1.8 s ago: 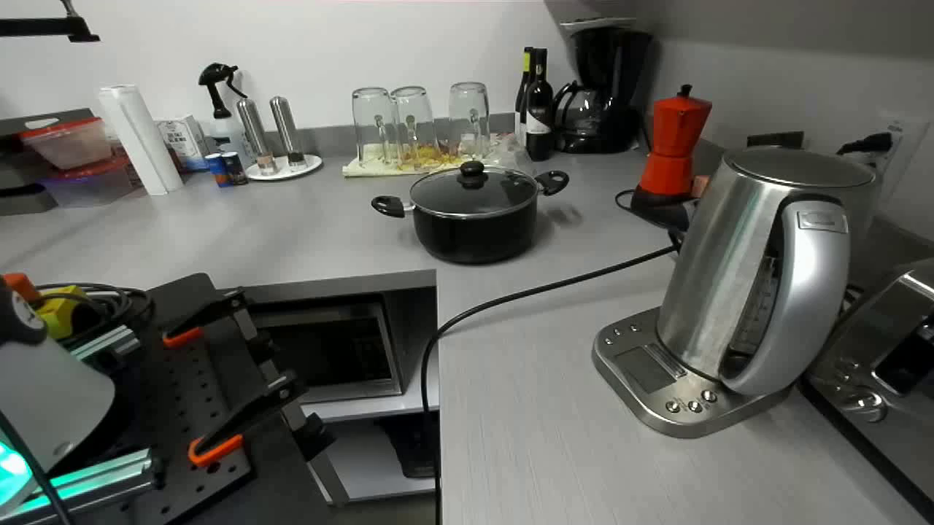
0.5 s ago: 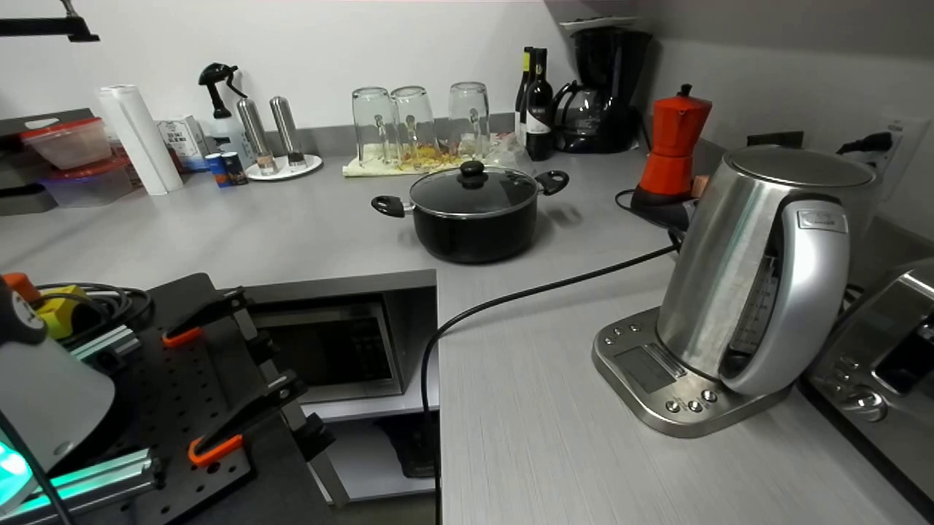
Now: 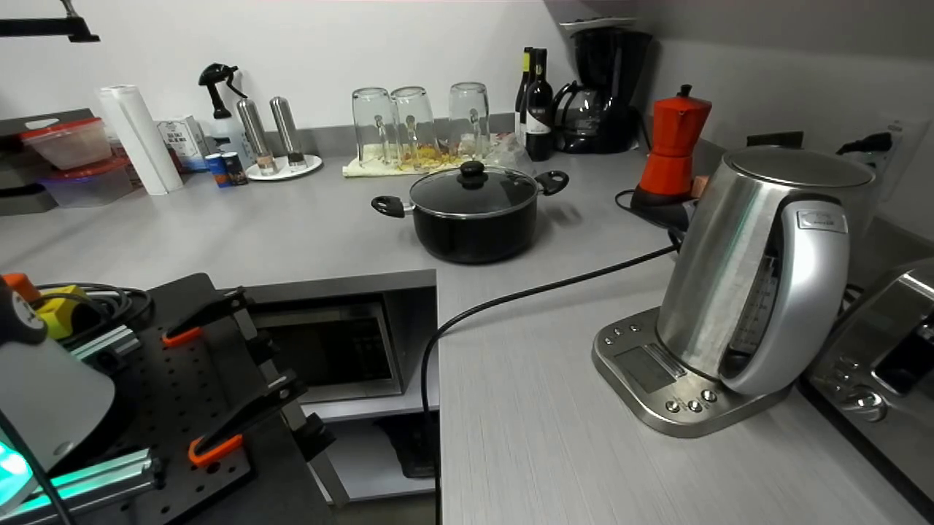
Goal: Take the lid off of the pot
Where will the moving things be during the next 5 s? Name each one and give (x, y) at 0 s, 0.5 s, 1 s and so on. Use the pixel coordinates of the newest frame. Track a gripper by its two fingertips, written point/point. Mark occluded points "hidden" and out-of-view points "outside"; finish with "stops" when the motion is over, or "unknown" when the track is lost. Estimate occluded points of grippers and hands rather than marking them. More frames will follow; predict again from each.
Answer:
gripper: outside (411, 48)/(366, 41) (453, 86)/(411, 76) (475, 117)/(436, 105) (483, 140)/(445, 128) (481, 158)/(444, 145) (477, 167)/(441, 154) (481, 171)/(444, 158) (485, 169)/(448, 156) (487, 174)/(451, 160) (480, 177)/(456, 168)

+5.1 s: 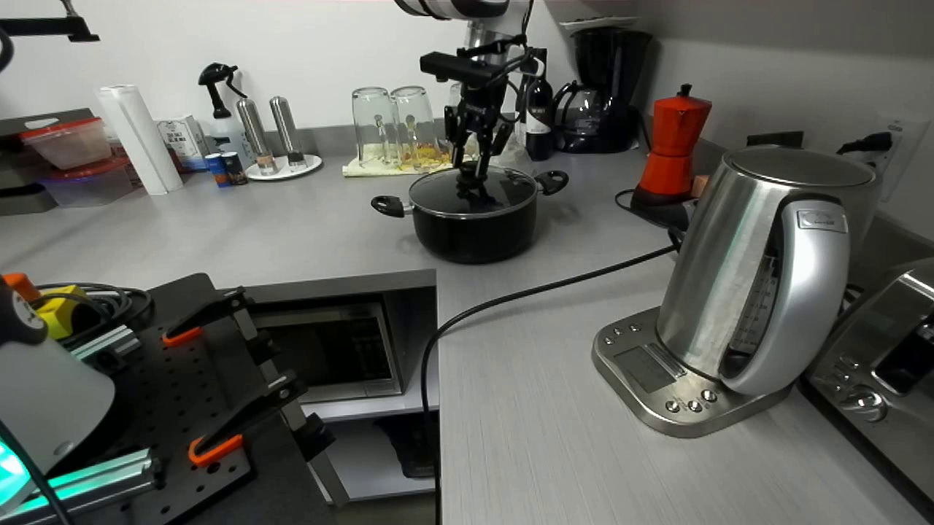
glass pot lid: (473, 188) (472, 187) (467, 166) (437, 139) (359, 149) (316, 172) (287, 193) (289, 201) (287, 222) (292, 245) (297, 249)
gripper: (479, 177)/(458, 169) (479, 177)/(460, 170) (472, 154)/(453, 147) (445, 124)/(424, 118) (371, 133)/(348, 128) (318, 153)/(292, 150) (303, 176)/(276, 173) (304, 184)/(278, 182) (304, 206)/(278, 203) (307, 229)/(282, 228) (311, 233)/(287, 233)

